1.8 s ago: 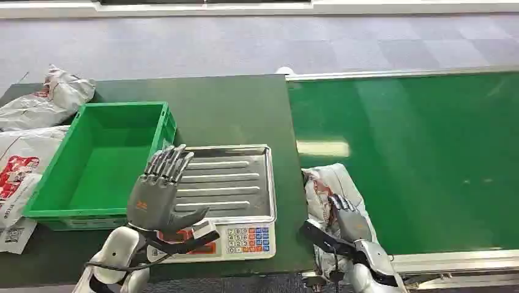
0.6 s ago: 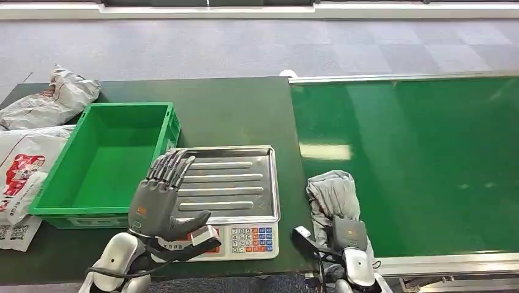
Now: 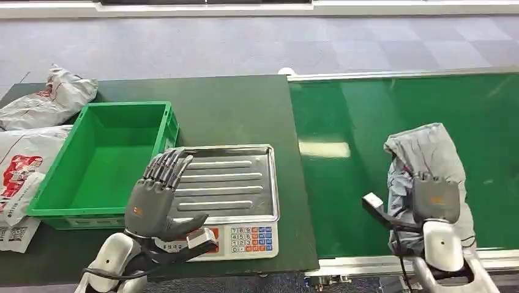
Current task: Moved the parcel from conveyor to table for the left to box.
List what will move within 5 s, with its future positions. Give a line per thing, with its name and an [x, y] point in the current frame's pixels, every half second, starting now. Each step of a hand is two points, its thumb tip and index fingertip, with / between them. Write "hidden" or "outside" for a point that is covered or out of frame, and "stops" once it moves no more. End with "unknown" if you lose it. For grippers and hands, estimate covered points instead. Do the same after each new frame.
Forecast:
small white mailer parcel with red logo: [428, 188] [335, 153] [260, 130] [247, 136] stops
large white printed mailer parcel: hidden hidden [484, 198] [465, 203] [458, 204] [452, 204] [446, 205] [439, 206] [434, 206] [429, 206] [424, 206]
left robot hand: [208, 215]/[192, 155] [203, 212]/[183, 151] [199, 205]/[175, 144] [195, 198]/[169, 137] [186, 205]/[161, 145] [175, 215]/[151, 155] [175, 214]/[152, 155] [181, 208]/[159, 150] [188, 207]/[169, 149] [198, 202]/[180, 143] [202, 204]/[185, 146]
right robot hand: [405, 198]/[416, 174] [345, 120]/[347, 102] [277, 77]/[270, 65] [221, 123]/[207, 112] [245, 144]/[232, 119] [304, 143]/[294, 107] [334, 136]/[330, 100] [343, 111]/[346, 75] [329, 103]/[336, 67] [286, 135]/[287, 100] [280, 146]/[279, 113]

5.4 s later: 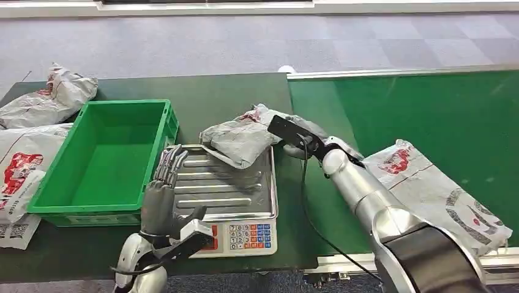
small white mailer parcel with red logo: [247, 135] [247, 135] [247, 135] [247, 135] [247, 135] [249, 134] [255, 134] [261, 137] [233, 148] [230, 166] [228, 182]
large white printed mailer parcel: [419, 206] [414, 206] [408, 207] [402, 207] [396, 207] [391, 208] [385, 208] [379, 209] stops
left robot hand: [204, 207]/[187, 151] [204, 214]/[187, 159] [202, 215]/[186, 160] [201, 216]/[184, 161] [198, 217]/[183, 162] [197, 219]/[182, 164] [197, 219]/[182, 166] [194, 219]/[178, 164] [183, 215]/[166, 158] [168, 208]/[148, 158] [159, 203]/[137, 158]
right robot hand: [285, 148]/[284, 118] [292, 147]/[292, 124] [285, 138]/[286, 109] [277, 128]/[280, 94] [248, 133]/[243, 102] [242, 147]/[241, 122] [246, 159]/[251, 141] [243, 154]/[248, 138] [195, 139]/[194, 117] [183, 147]/[173, 121] [199, 153]/[184, 122]

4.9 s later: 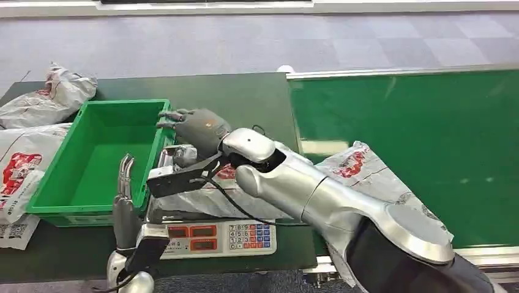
small white mailer parcel with red logo: [227, 181] [230, 183] [234, 185] [233, 186] [233, 187] [251, 193] [261, 193] [255, 184] [197, 121] [89, 65] [118, 166]
left robot hand: [156, 202]/[133, 158] [172, 208]/[152, 156] [187, 213]/[170, 155] [188, 202]/[186, 159] [188, 192]/[202, 163] [204, 188]/[228, 165] [221, 192]/[237, 173] [214, 183]/[224, 164] [151, 130]/[157, 107] [32, 87]/[35, 61] [71, 195]/[72, 172]
right robot hand: [174, 154]/[157, 125] [299, 152]/[296, 111] [423, 150]/[435, 97] [407, 204]/[423, 153] [391, 258]/[411, 209] [384, 279]/[397, 227] [381, 274]/[390, 229] [376, 270]/[384, 225] [379, 273]/[389, 227] [378, 274]/[391, 228] [375, 277]/[388, 231]

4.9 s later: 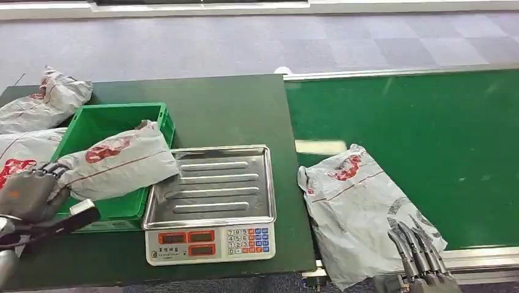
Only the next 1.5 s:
small white mailer parcel with red logo: [117, 163] [123, 177] [122, 168] [122, 169]
left robot hand: [67, 190]/[69, 168] [84, 216]/[83, 190] [86, 212]/[75, 162] [82, 195]/[71, 151]

